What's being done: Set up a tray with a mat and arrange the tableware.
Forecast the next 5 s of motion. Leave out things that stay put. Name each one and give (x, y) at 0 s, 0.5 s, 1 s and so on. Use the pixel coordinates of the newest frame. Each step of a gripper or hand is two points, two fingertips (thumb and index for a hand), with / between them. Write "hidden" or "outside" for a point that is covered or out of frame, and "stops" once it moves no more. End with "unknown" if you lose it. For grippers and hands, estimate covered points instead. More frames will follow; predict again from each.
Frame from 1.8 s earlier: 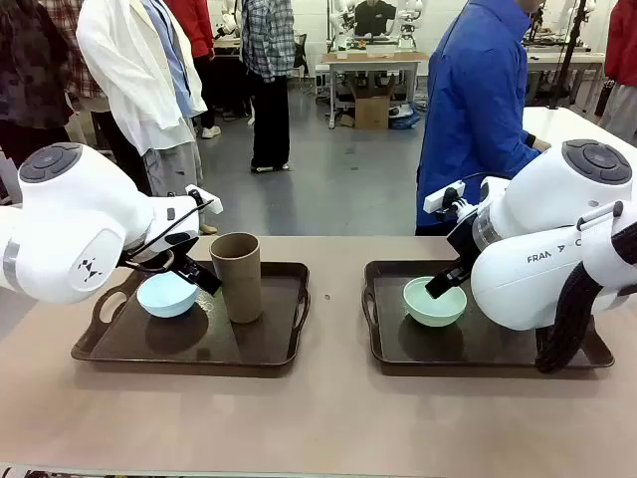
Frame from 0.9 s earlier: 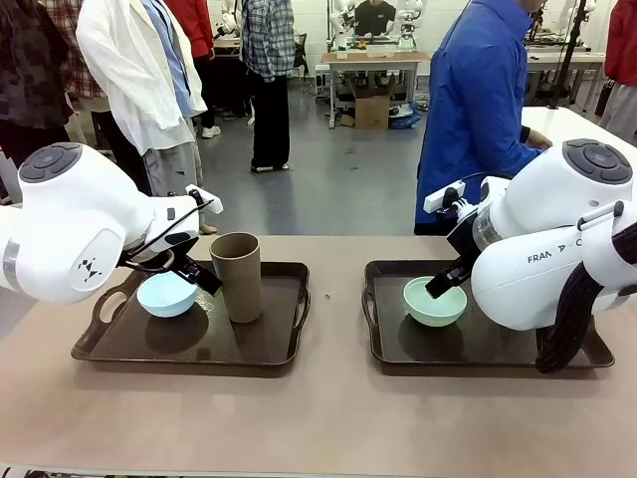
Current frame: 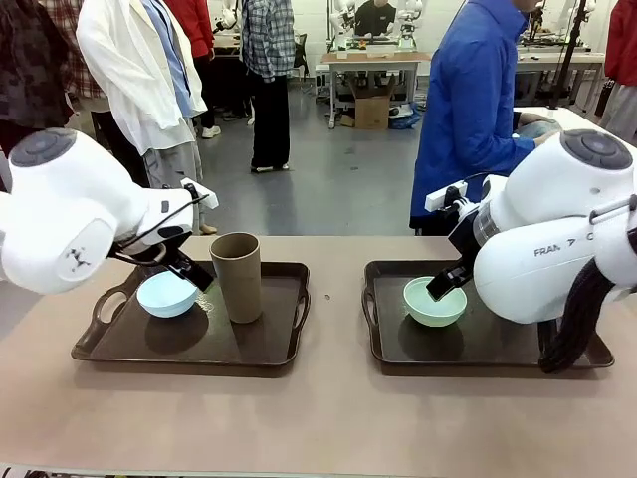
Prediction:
teal cloth mat: (540, 132) (538, 145) (538, 153) (490, 163) (448, 174) (445, 193) (461, 210) (470, 214) (470, 213) (460, 210) (446, 203)
hand on the left: (559, 132)/(565, 139) (535, 139)/(538, 149) (527, 145)/(529, 159) (472, 154)/(471, 168) (424, 163)/(419, 177) (417, 179)/(409, 192) (429, 192)/(422, 205) (436, 195)/(429, 208) (435, 191)/(429, 205) (424, 183)/(422, 196) (429, 163)/(437, 176)
hand on the right: (549, 121)/(557, 126) (545, 129)/(553, 136) (542, 136)/(548, 141) (498, 146)/(507, 148) (463, 158)/(476, 159) (469, 179)/(483, 183) (488, 197)/(503, 203) (499, 201)/(514, 208) (498, 203)/(513, 212) (491, 204)/(502, 213) (476, 208)/(481, 221)
robot's left gripper: (207, 288)/(175, 265) (151, 278)/(108, 258) (158, 236)/(116, 241) (86, 184)/(67, 215) (48, 211)/(35, 250) (72, 218)/(53, 254) (68, 223)/(43, 256) (69, 222)/(44, 256) (69, 222)/(44, 256) (69, 222)/(44, 256) (95, 194)/(67, 224)
robot's right gripper: (470, 274)/(434, 295) (545, 262)/(495, 282) (612, 263)/(565, 255) outside outside outside outside outside outside outside outside

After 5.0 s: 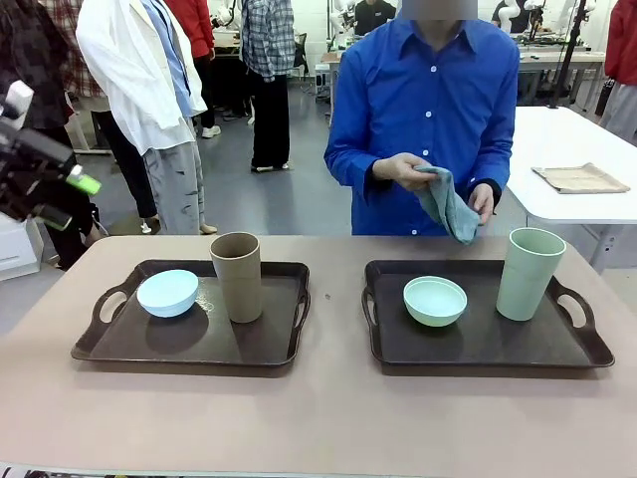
teal cloth mat: (446, 203) (447, 194) (450, 182) (457, 172) (457, 187) (449, 194) (441, 201) (439, 203) (434, 202) (448, 197) (442, 192)
hand on the left: (429, 163)/(437, 176) (435, 155)/(444, 165) (436, 162)/(444, 172) (433, 182)/(435, 196) (441, 164)/(444, 181) (441, 154)/(445, 172) (441, 144)/(447, 164) (434, 149)/(447, 163) (425, 152)/(436, 164) (372, 157)/(376, 169) outside
hand on the right: (476, 208)/(481, 221) (469, 206)/(474, 219) (470, 185)/(472, 198) (478, 144)/(477, 155) (463, 137)/(473, 148) (453, 142)/(461, 152) (444, 146)/(448, 156) (437, 149)/(443, 156) (458, 149)/(453, 158) (501, 155)/(515, 161) (483, 178)/(501, 189)
robot's left gripper: (95, 194)/(67, 224) (152, 168)/(112, 187) (236, 171)/(188, 182) (268, 167)/(218, 180) (264, 167)/(214, 180) (331, 168)/(280, 177) (372, 195)/(321, 196) (402, 225)/(353, 221) (403, 225)/(354, 221) (413, 236)/(363, 237) (423, 261)/(375, 261)
robot's right gripper: outside outside outside outside (634, 210)/outside (600, 231)/(622, 260) (576, 253)/(606, 286) (562, 246)/(590, 275) (564, 244)/(592, 272) (549, 250)/(576, 276) (528, 257)/(552, 281)

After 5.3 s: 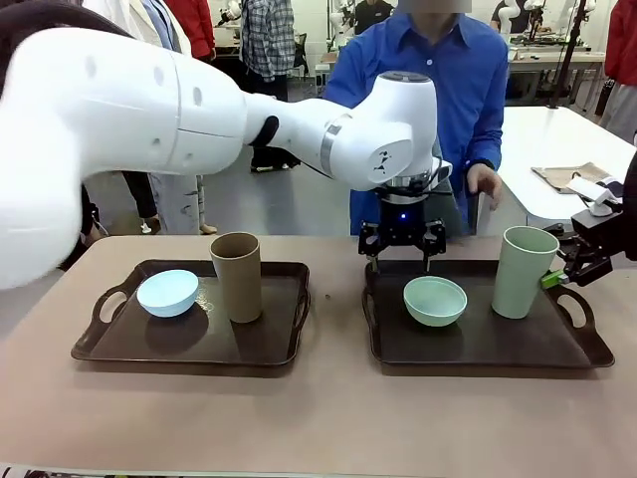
light green bowl: (435, 301) (435, 301) (435, 301) (435, 301) (436, 300) (439, 297) (441, 284) (450, 209) (451, 193) stops
tall light green cup: (523, 271) (517, 269) (514, 267) (513, 266) (513, 266) (517, 265) (527, 249) (576, 194) (596, 170) stops
teal cloth mat: (438, 189) (435, 165) (448, 167) (438, 171) (430, 175) (432, 180) (439, 189) (428, 186) (445, 171) (459, 212) (475, 277)
hand on the left: outside (426, 100)/(430, 110) (416, 112)/(420, 122) (424, 104)/(422, 115) (430, 100)/(424, 110) (430, 105)/(427, 115) (423, 129)/(428, 139) (395, 124)/(396, 136) (374, 118)/(379, 131) (375, 182)/(380, 195) (378, 282)/(387, 296)
hand on the right: (473, 191)/(493, 206) (449, 104)/(449, 113) (467, 93)/(467, 103) (452, 99)/(451, 109) (442, 106)/(440, 116) (447, 115)/(445, 122) (444, 129)/(447, 138) (480, 121)/(478, 130) (543, 102)/(532, 113) (585, 170)/(581, 183) (618, 281)/(624, 295)
robot's left gripper: (425, 269)/(379, 268) (430, 288)/(384, 287) (426, 296)/(380, 294) (424, 303)/(389, 302) (418, 302)/(406, 302) (414, 302)/(408, 302) (413, 289)/(411, 289) (419, 210)/(417, 211) (416, 195)/(414, 195) stops
robot's right gripper: (518, 260)/(542, 284) (508, 265)/(532, 287) (500, 266)/(524, 287) (494, 274)/(512, 289) (495, 274)/(509, 286) (500, 276)/(509, 284) (505, 256)/(528, 274) (545, 202)/(572, 226) (575, 170)/(604, 198) (570, 177)/(598, 204) (570, 176)/(599, 203)

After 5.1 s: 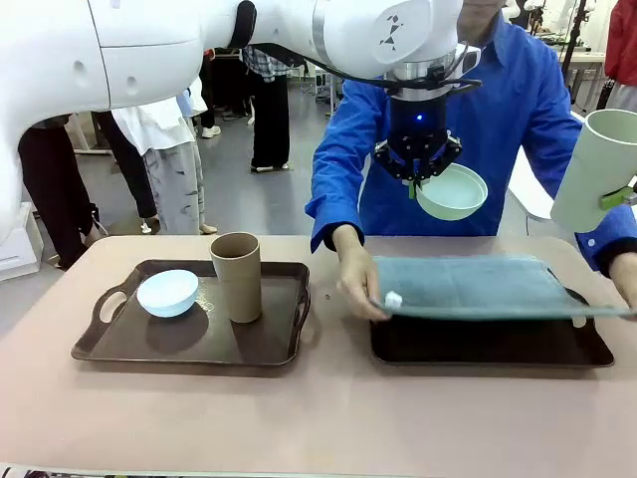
light green bowl: (451, 192) (451, 192) (451, 192) (451, 192) (451, 192) (451, 200) (446, 232) (439, 266) (440, 277) (442, 288) (443, 295)
tall light green cup: (595, 170) (595, 170) (595, 170) (595, 170) (595, 170) (593, 181) (579, 215) (558, 246) (548, 256) (538, 267) (531, 275)
teal cloth mat: (478, 290) (483, 308) (489, 327) stops
hand on the left: (379, 302)/(388, 317) (374, 281)/(375, 292) (369, 260)/(361, 268) (366, 246)/(358, 253) (360, 238)/(353, 246) (353, 236)/(344, 243) (351, 235)/(344, 242) (357, 234)/(350, 242) (349, 236)/(342, 243) (341, 237)/(334, 244) (355, 237)/(347, 244)
hand on the right: (625, 304)/(633, 318) (583, 282)/(595, 291) (541, 260)/(556, 264) (536, 245)/(550, 247) (505, 235)/(518, 239) (470, 236)/(482, 241) (482, 238)/(491, 243) outside outside (451, 231)/(459, 234) (455, 223)/(462, 227)
robot's left gripper: (417, 195)/(415, 195) (417, 195)/(415, 195) (417, 195)/(415, 195) (417, 195)/(415, 195) (417, 195)/(415, 195) (418, 196)/(415, 196) (417, 242)/(415, 243) (406, 281)/(404, 281) (404, 286)/(401, 286) (407, 291)/(405, 291) (415, 300)/(413, 300)
robot's right gripper: (570, 176)/(599, 203) (570, 176)/(599, 203) (570, 176)/(599, 203) (570, 176)/(599, 203) (570, 176)/(599, 203) (570, 178)/(599, 205) (545, 227)/(576, 254) (521, 261)/(549, 285) (508, 273)/(533, 297) (510, 272)/(535, 296) (507, 280)/(531, 304)

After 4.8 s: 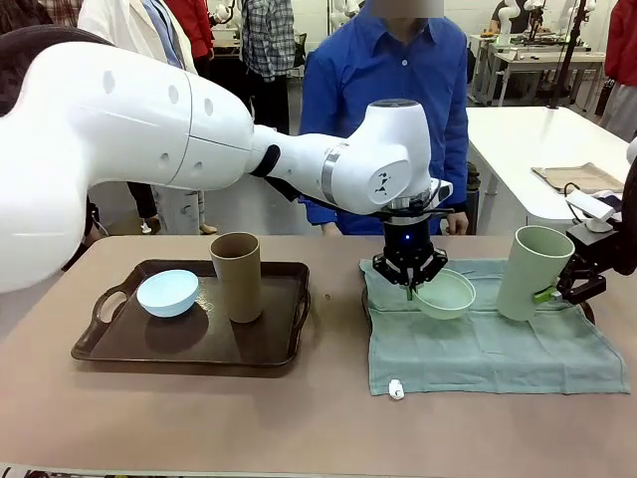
beige cloth mat: (580, 179) (580, 179) (580, 179) (580, 179) (579, 180) (565, 183) (564, 154) (550, 145) (524, 161) (487, 174) (399, 180)
hand on the left: (341, 237)/(334, 244) (374, 237)/(366, 244) (470, 205)/(465, 213) (544, 178)/(538, 187) (596, 179)/(592, 188) (611, 179)/(605, 189) (599, 154)/(597, 166) (577, 147)/(579, 157) (526, 154)/(530, 165) (472, 165)/(469, 177) (373, 165)/(366, 176)
hand on the right: (451, 229)/(459, 233) (461, 214)/(466, 218) (490, 180)/(501, 180) (520, 158)/(530, 156) (535, 156)/(543, 155) (555, 159)/(565, 159) (560, 139)/(572, 142) (546, 128)/(559, 132) (519, 140)/(530, 143) (491, 152)/(503, 156) (419, 160)/(430, 171)
robot's left gripper: (415, 297)/(413, 297) (424, 301)/(401, 302) (424, 301)/(400, 302) (424, 286)/(381, 288) (401, 262)/(353, 260) (353, 225)/(304, 221) (324, 199)/(271, 192) (329, 207)/(277, 201) (329, 206)/(277, 200) (343, 175)/(290, 182) (260, 143)/(215, 173)
robot's right gripper: (508, 275)/(533, 300) (506, 280)/(534, 307) (515, 277)/(540, 303) (551, 269)/(572, 293) (580, 258)/(583, 269) (609, 219)/(585, 222) (596, 199)/(569, 203) (601, 205)/(574, 207) (600, 205)/(573, 207) (626, 210)/(590, 213) outside

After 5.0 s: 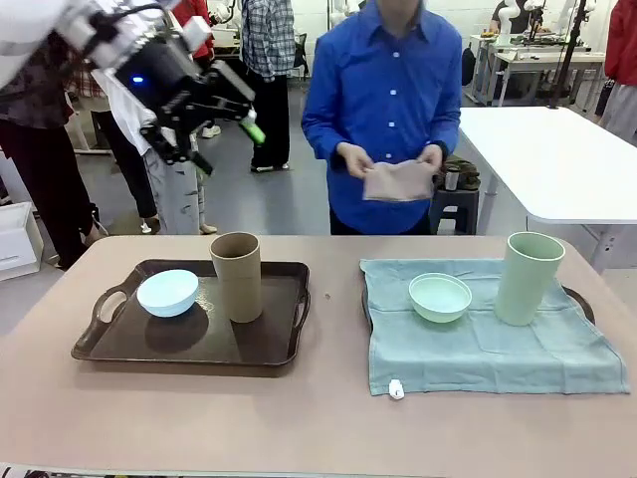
beige cloth mat: (399, 180) (323, 176) (283, 182) (248, 188) (227, 201) (217, 207) (216, 207) (214, 206) (222, 205) (236, 204) (250, 202)
hand on the left: (373, 165)/(366, 176) (304, 152)/(295, 159) (268, 157)/(260, 161) (235, 161)/(226, 164) (203, 174)/(191, 178) (185, 186)/(173, 194) (181, 190)/(169, 198) (178, 193)/(166, 202) (190, 186)/(179, 197) (213, 173)/(204, 187) (235, 160)/(229, 177)
hand on the right: (419, 160)/(430, 171) (348, 163)/(354, 173) (307, 171)/(311, 183) (271, 180)/(274, 192) (257, 190)/(265, 202) (251, 190)/(260, 199) (247, 186)/(257, 195) (244, 181)/(255, 191) (243, 175)/(253, 185) (242, 168)/(252, 178) (242, 162)/(250, 172)
robot's left gripper: (260, 143)/(215, 173) (166, 132)/(128, 172) (152, 130)/(114, 169) (120, 143)/(89, 186) (45, 135)/(31, 185) (7, 144)/outside (2, 148)/outside (4, 149)/outside (4, 149)/outside (4, 149)/outside (9, 127)/outside

